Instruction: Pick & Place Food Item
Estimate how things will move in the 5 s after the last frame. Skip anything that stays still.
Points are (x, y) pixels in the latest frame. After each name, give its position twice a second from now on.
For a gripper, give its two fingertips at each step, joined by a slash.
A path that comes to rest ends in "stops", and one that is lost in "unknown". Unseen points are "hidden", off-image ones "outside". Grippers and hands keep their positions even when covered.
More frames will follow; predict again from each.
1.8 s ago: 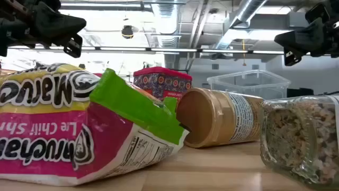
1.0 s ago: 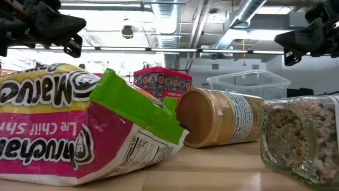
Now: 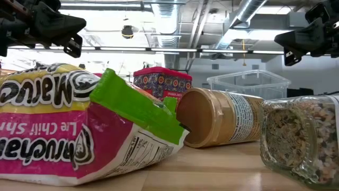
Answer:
robot's left gripper: (86, 23)/(86, 23) (86, 23)/(86, 23) (87, 20)/(87, 20) (86, 0)/(86, 0) outside outside outside outside outside outside outside
robot's right gripper: (274, 40)/(274, 40) (274, 40)/(274, 40) (274, 40)/(274, 40) (274, 26)/(274, 26) (276, 13)/(276, 13) outside outside outside outside outside outside

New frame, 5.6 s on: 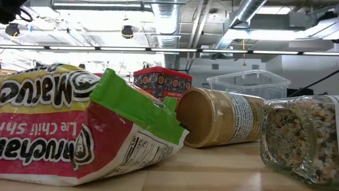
pink and green ramen packet: hidden hidden hidden hidden (337, 65) (296, 52) (217, 32) (201, 29) (198, 31) (207, 32) (233, 32)
robot's right gripper: outside outside outside outside outside (287, 20)/(287, 20) (214, 11)/(214, 11) (199, 6)/(199, 6) (200, 18)/(200, 18) (210, 19)/(210, 19) (235, 15)/(235, 15)

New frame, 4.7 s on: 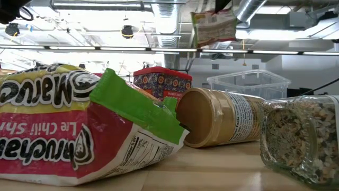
pink and green ramen packet: (214, 28) (243, 37) (266, 57) (263, 59) (261, 74) (258, 84) (258, 90) (259, 95) (260, 100) hidden hidden
robot's right gripper: (218, 13)/(218, 13) (249, 24)/(249, 24) (265, 43)/(265, 43) (263, 45)/(263, 45) (261, 61)/(261, 61) (258, 72)/(258, 72) (256, 78)/(256, 78) (262, 87)/(262, 87) (262, 87)/(263, 87) (258, 87)/(264, 84) (250, 66)/(260, 65)

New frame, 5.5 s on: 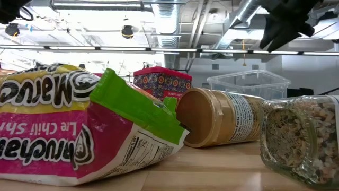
robot's left gripper: outside outside outside (134, 5)/(134, 1) (156, 40)/(166, 40) (154, 68)/(166, 67) (157, 78)/(169, 78) (162, 83)/(171, 83) (164, 90)/(165, 90) (147, 42)/(147, 42) (84, 9)/(84, 9)
robot's right gripper: (261, 46)/(268, 50) (280, 26)/(280, 36) (292, 3)/(288, 18) (269, 1)/(268, 13) (268, 2)/(267, 14) (269, 4)/(268, 15) stops

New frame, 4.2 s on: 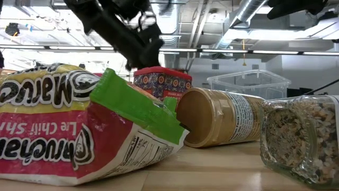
orange food pouch: hidden (117, 27) (56, 28) (11, 29) hidden hidden hidden hidden hidden hidden hidden
robot's left gripper: (166, 76)/(166, 76) (122, 16)/(122, 16) (56, 19)/(56, 19) outside outside outside outside outside outside outside outside
robot's right gripper: (269, 6)/(269, 17) (269, 5)/(268, 17) outside/(267, 11) outside/(266, 9) stops

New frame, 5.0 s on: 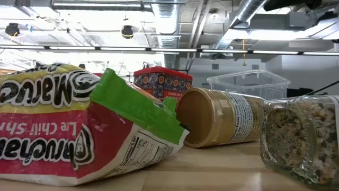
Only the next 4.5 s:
patterned tin with red lid: (163, 93) (163, 93) (163, 93) (163, 93) (169, 95) (177, 98) (182, 99) stops
robot's left gripper: outside outside (186, 46)/(185, 34) (180, 60)/(169, 45) (171, 79)/(152, 87) (166, 78)/(159, 91) (166, 56)/(163, 46) (176, 76)/(183, 71) (179, 95)/(185, 94) (182, 94)/(186, 93)

